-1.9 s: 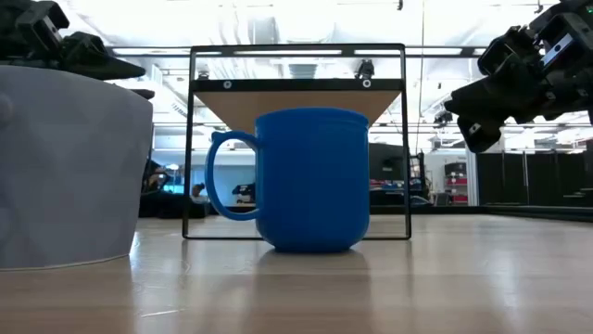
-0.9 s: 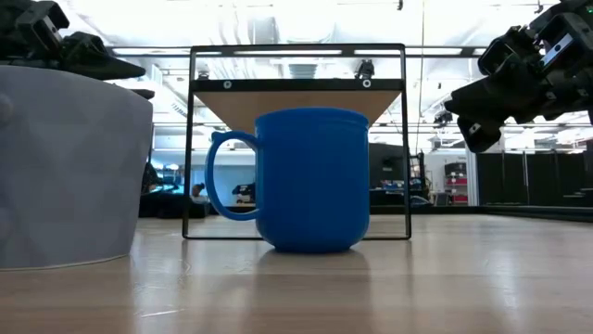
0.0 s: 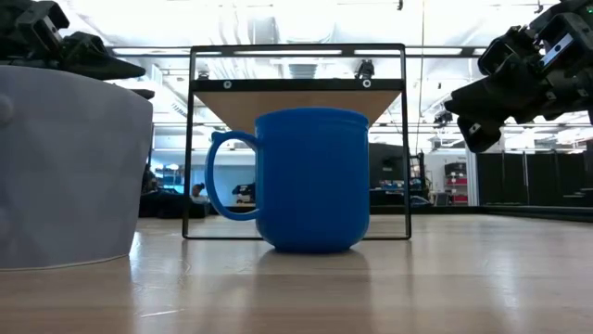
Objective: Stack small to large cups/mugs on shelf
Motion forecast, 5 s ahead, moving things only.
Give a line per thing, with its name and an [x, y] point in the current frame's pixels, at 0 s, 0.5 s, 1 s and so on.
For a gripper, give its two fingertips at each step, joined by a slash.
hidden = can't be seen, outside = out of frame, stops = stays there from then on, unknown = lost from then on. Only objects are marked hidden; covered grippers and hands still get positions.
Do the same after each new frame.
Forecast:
robot's left gripper: [148, 102]/[141, 85] [148, 102]/[141, 85] [150, 100]/[143, 84] [145, 18]/outside outside [166, 58]/[162, 37] [141, 87]/[143, 71] [138, 85]/[138, 68] [101, 118]/[101, 106] [98, 121]/[99, 110] [96, 123]/[97, 113]
robot's right gripper: [448, 97]/[443, 103] [448, 97]/[443, 103] [447, 97]/[442, 103] [420, 87]/[420, 95] [421, 85]/[421, 92] [435, 2]/[431, 10] [402, 41]/[404, 48] [426, 15]/[427, 22] [469, 35]/[480, 45] [388, 73]/[429, 89] [332, 118]/[371, 132]

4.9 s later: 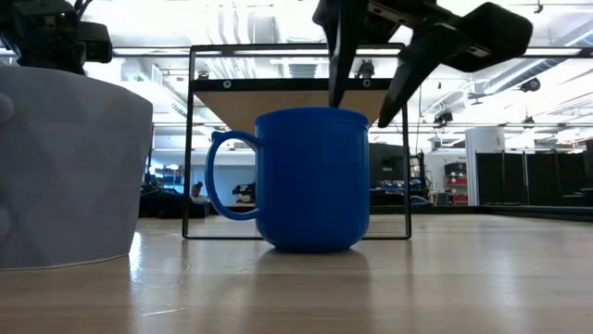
blue plastic mug: [298, 179] [295, 179] [291, 179] [287, 179] [258, 178] [287, 171] [315, 163] [343, 156] [412, 46] hidden hidden
robot's left gripper: [96, 123]/[97, 113] [91, 126]/[92, 116] [88, 128]/[89, 119] [95, 127]/[98, 118] [99, 128]/[101, 119] [100, 126]/[100, 118] [100, 126]/[100, 117] [102, 124]/[103, 115] [110, 122]/[111, 113] [118, 126]/[119, 117] [131, 117]/[133, 105]
robot's right gripper: [339, 112]/[379, 126] [342, 130]/[368, 139] [343, 146]/[378, 157] [347, 150]/[381, 160] [306, 138]/[341, 154] [319, 163]/[358, 178] [343, 162]/[373, 174] [384, 170]/[386, 170] [447, 42]/[447, 43] outside outside

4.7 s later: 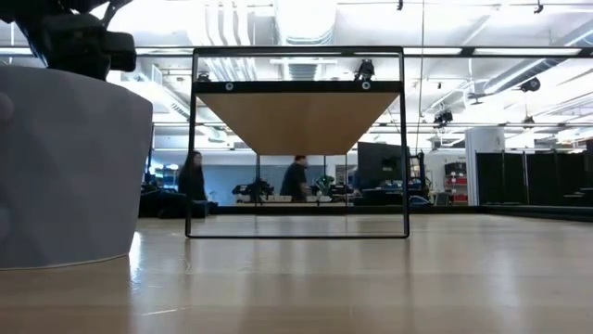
robot's left gripper: [116, 128]/[117, 118] [129, 120]/[131, 108] [128, 122]/[129, 110] [126, 138]/[127, 127] [137, 150]/[142, 140] [160, 110]/[166, 97] [155, 109]/[160, 96] [155, 111]/[160, 98] [154, 113]/[158, 100] [153, 117]/[156, 106] [153, 117]/[156, 107]
robot's right gripper: outside [335, 16]/[335, 16] [324, 61]/[324, 61] [323, 106]/[323, 106] [323, 106]/[323, 107] [318, 114]/[318, 114] [311, 110]/[317, 113] [316, 91]/[323, 94] [325, 77]/[326, 77] [326, 88]/[326, 88] [324, 102]/[324, 102]

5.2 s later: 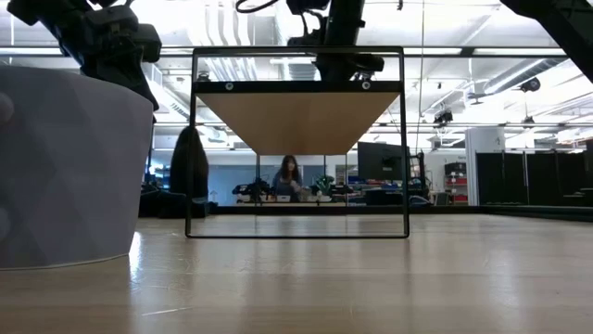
robot's left gripper: [153, 117]/[156, 107] [153, 118]/[156, 107] [153, 122]/[155, 112] [181, 90]/[183, 75] [196, 50]/[194, 31] [138, 92]/[134, 72] [104, 86]/[97, 74] [113, 83]/[108, 70] [116, 84]/[112, 71] stops
robot's right gripper: [328, 103]/[328, 103] [336, 108]/[336, 108] [332, 100]/[333, 100] [350, 20]/[354, 24] outside outside outside outside outside outside outside

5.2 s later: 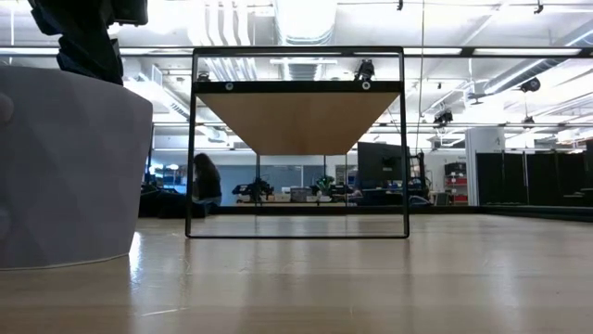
dark ribbed mug with tan base: hidden hidden [560, 56] [472, 3] [368, 10] [333, 44] [319, 82] [320, 94] [317, 99] stops
robot's left gripper: [118, 83]/[115, 70] [117, 88]/[115, 75] [120, 85]/[118, 72] [123, 101]/[122, 89] [131, 95]/[130, 82] [130, 82]/[129, 69] [130, 83]/[128, 70] [132, 84]/[130, 71] [136, 86]/[135, 74] [138, 86]/[137, 75] [142, 95]/[142, 85]
robot's right gripper: outside outside outside outside [376, 17]/[377, 17] [327, 62]/[328, 62] [329, 87]/[330, 87] [330, 99]/[332, 100] [329, 102]/[330, 103] [325, 97]/[334, 101] [342, 43]/[351, 49]

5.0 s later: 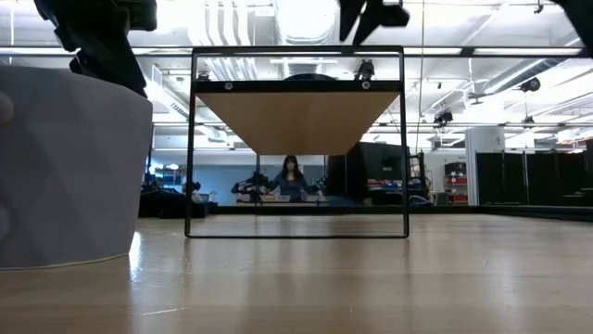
robot's left gripper: [142, 95]/[142, 85] [150, 106]/[150, 99] [122, 95]/[117, 91] [120, 93]/[113, 90] [122, 96]/[114, 93] [125, 99]/[118, 97] [125, 99]/[118, 96] [123, 98]/[117, 93] [124, 97]/[119, 92] [125, 99]/[121, 93] [127, 104]/[122, 99]
robot's right gripper: [342, 43]/[351, 49] [336, 57]/[339, 59] [300, 76]/[302, 77] [301, 79]/[304, 79] [308, 84]/[310, 84] [308, 85]/[311, 85] [299, 58]/[303, 60] [324, 55]/[338, 60] [323, 89]/[338, 93] [324, 101]/[338, 104] [324, 102]/[338, 105]

